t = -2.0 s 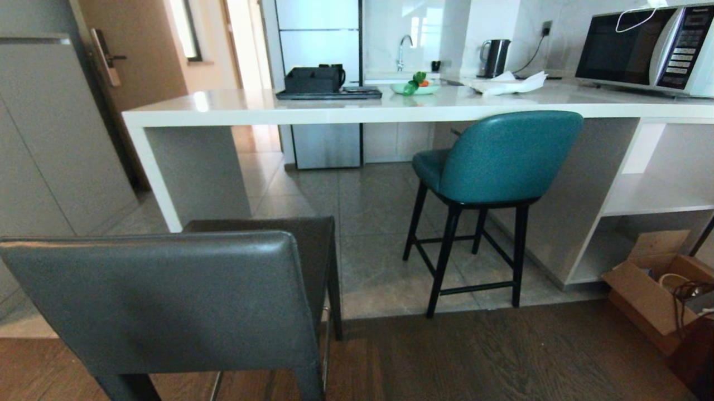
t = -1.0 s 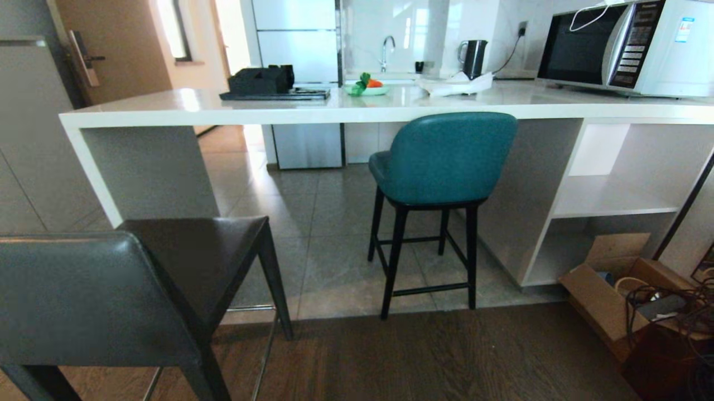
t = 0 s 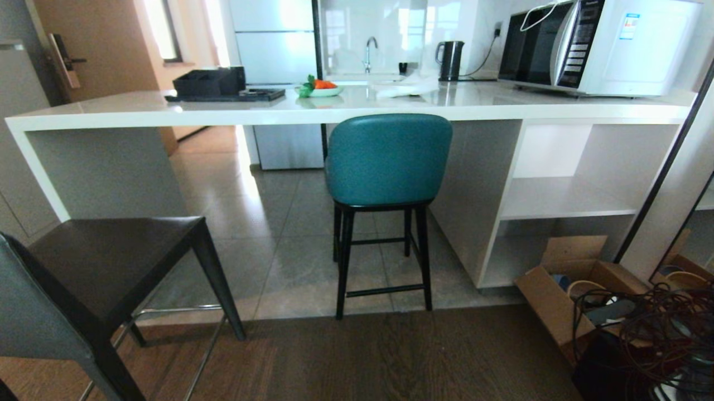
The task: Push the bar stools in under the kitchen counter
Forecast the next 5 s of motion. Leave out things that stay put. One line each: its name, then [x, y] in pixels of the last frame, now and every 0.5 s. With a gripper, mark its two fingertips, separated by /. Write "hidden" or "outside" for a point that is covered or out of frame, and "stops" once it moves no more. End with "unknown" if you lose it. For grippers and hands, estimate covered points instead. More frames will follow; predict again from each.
teal upholstered bar stool: [388, 205] [368, 206] [364, 212] [366, 226] [370, 243] [375, 262] [378, 278] stops
robot's left gripper: outside outside outside outside outside outside outside outside outside [22, 320]/[24, 321] [148, 263]/[150, 263]
robot's right gripper: outside outside outside outside outside outside outside outside outside outside [625, 283]/[626, 283]

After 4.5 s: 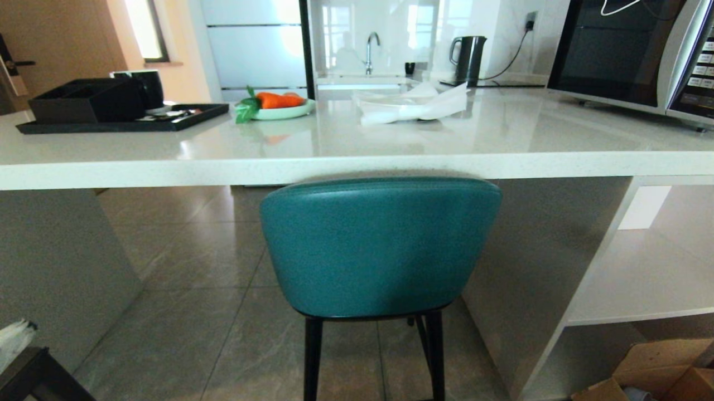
teal upholstered bar stool: [379, 282] [379, 282] [379, 282] [379, 282] [379, 282] [379, 282] [381, 281] [395, 282] [397, 285] [395, 288] [394, 290]
robot's left gripper: [32, 312]/[34, 313] [154, 263]/[156, 263] [204, 248]/[206, 248] [236, 225]/[237, 225] [259, 220]/[260, 221] [265, 218]/[266, 218] [276, 215]/[277, 215] [307, 213]/[308, 213] [302, 207]/[304, 207] [296, 202]/[297, 203] [295, 204]/[296, 205]
robot's right gripper: outside [618, 282]/[619, 282] [550, 255]/[551, 255] [513, 234]/[514, 234] [491, 214]/[492, 214] [483, 206]/[484, 205] [481, 198]/[482, 198] [472, 202]/[473, 202] [478, 209]/[479, 209] [475, 214]/[476, 214] [474, 214]/[475, 214]

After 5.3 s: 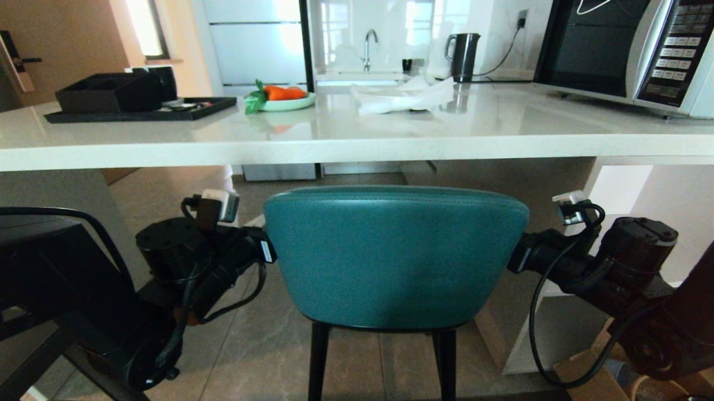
robot's left gripper: [296, 207]/[298, 207] [296, 206]/[298, 207] [296, 207]/[297, 207] [297, 207]/[299, 207] [297, 208]/[298, 209] [296, 216]/[298, 216] [296, 215]/[298, 215] [300, 213]/[301, 213] [294, 218]/[296, 218] [275, 208]/[276, 208] [255, 214]/[256, 214]
robot's right gripper: [473, 215]/[474, 215] [473, 215]/[474, 215] [472, 215]/[473, 215] [473, 215]/[474, 215] [472, 216]/[473, 216] [471, 210]/[472, 209] [470, 209]/[471, 209] [473, 214]/[474, 214] [475, 215]/[476, 214] [487, 208]/[488, 208] [511, 208]/[512, 208]

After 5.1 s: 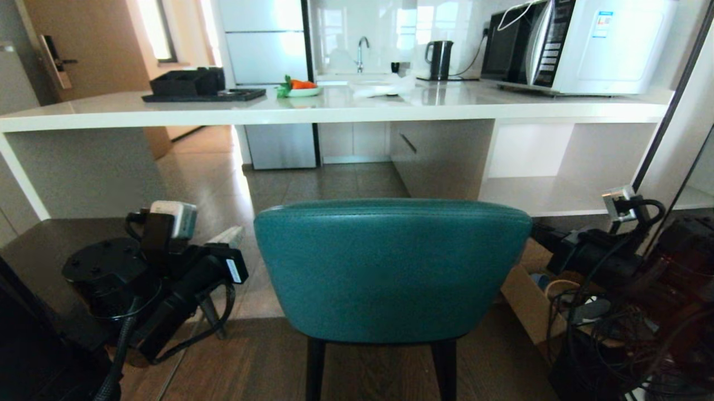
robot's left gripper: [247, 217]/[249, 217] [199, 221]/[201, 221] [35, 229]/[38, 229] outside outside outside outside outside stops
robot's right gripper: [522, 208]/[523, 208] [574, 207]/[575, 207] outside outside outside outside outside outside outside stops

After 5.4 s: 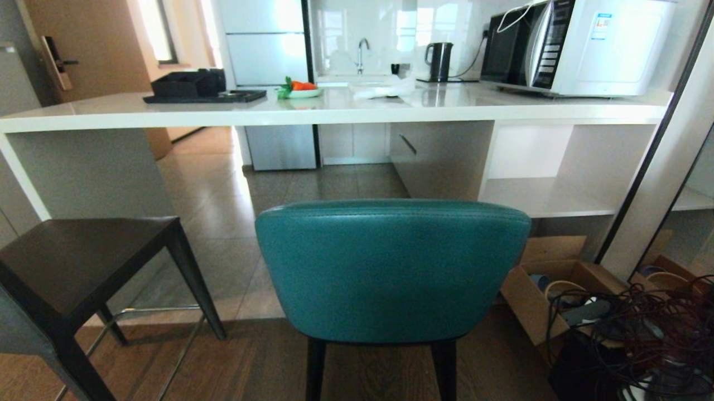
teal upholstered bar stool: [390, 300] [390, 296] [387, 289] [415, 286] [466, 286] [513, 286] [558, 286] [587, 284] [612, 283] [636, 281] [657, 280]

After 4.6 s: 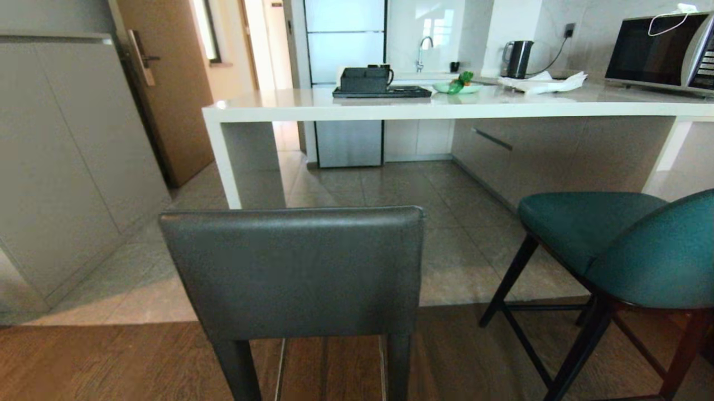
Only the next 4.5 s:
teal upholstered bar stool: [640, 281] [661, 280] stops
robot's left gripper: outside outside outside outside outside [39, 288]/[42, 288] [162, 239]/[164, 239] [207, 236]/[209, 236] [226, 247]/[228, 247] [240, 243]/[241, 243]
robot's right gripper: outside outside outside outside outside outside [650, 206]/[651, 206] [577, 214]/[578, 213] [545, 200]/[547, 200] [523, 197]/[525, 197]

